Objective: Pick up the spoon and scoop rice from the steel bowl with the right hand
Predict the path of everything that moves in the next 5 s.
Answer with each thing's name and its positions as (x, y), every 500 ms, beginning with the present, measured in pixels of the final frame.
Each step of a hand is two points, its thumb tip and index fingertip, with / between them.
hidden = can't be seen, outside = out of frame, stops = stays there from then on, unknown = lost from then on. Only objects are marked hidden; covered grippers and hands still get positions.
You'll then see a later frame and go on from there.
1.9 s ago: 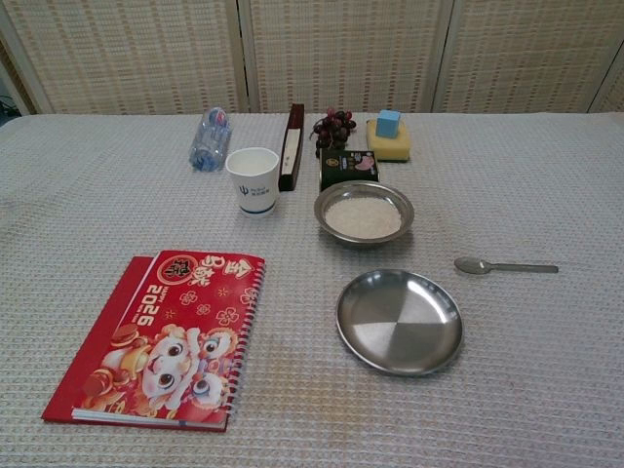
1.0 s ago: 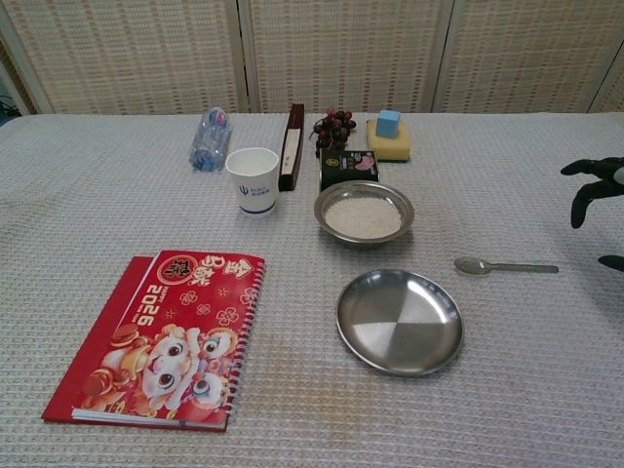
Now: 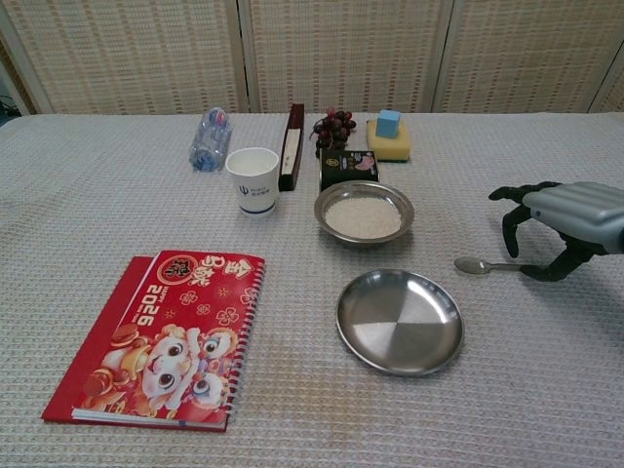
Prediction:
clear plastic spoon: (506, 266) (506, 266) (506, 266) (506, 267) (507, 267) (507, 260) (504, 260) (508, 254) (515, 215) (482, 166) (430, 170)
five-fingered robot hand: (521, 269)/(514, 256) (511, 274)/(504, 262) (507, 275)/(502, 263) (505, 273)/(502, 263) (505, 273)/(503, 263) (505, 266)/(502, 256) (503, 268)/(502, 256) (508, 262)/(507, 251) (515, 222)/(514, 211) (479, 172)/(476, 161) (427, 176)/(424, 167)

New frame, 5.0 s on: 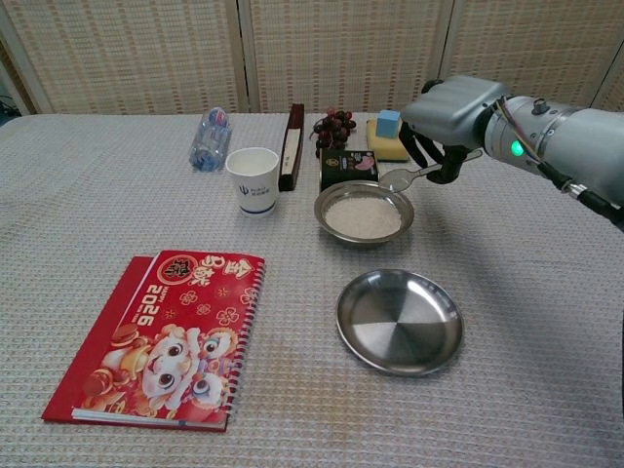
clear plastic spoon: (430, 170) (407, 192) (390, 210) (398, 207) (405, 201) (378, 167) (333, 140) (294, 144) (291, 142) (291, 131) (300, 129)
five-fingered robot hand: (427, 176)/(424, 167) (407, 198)/(403, 189) (386, 217)/(384, 208) (394, 212)/(395, 204) (401, 204)/(401, 196) (375, 169)/(375, 161) (328, 145)/(330, 137) (291, 148)/(293, 139) (292, 149)/(289, 137) (294, 138)/(287, 128) (309, 137)/(298, 124)

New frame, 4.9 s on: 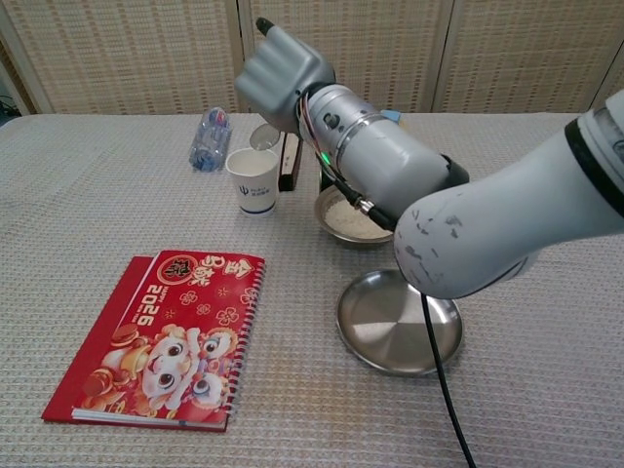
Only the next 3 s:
clear plastic spoon: (289, 122) (347, 156) (391, 264) (391, 309) (393, 313) stops
five-fingered robot hand: (294, 130)/(287, 118) (365, 166)/(342, 150) (394, 271)/(390, 259) (394, 315)/(388, 303) (443, 265)/(426, 229) (482, 224)/(456, 170) outside

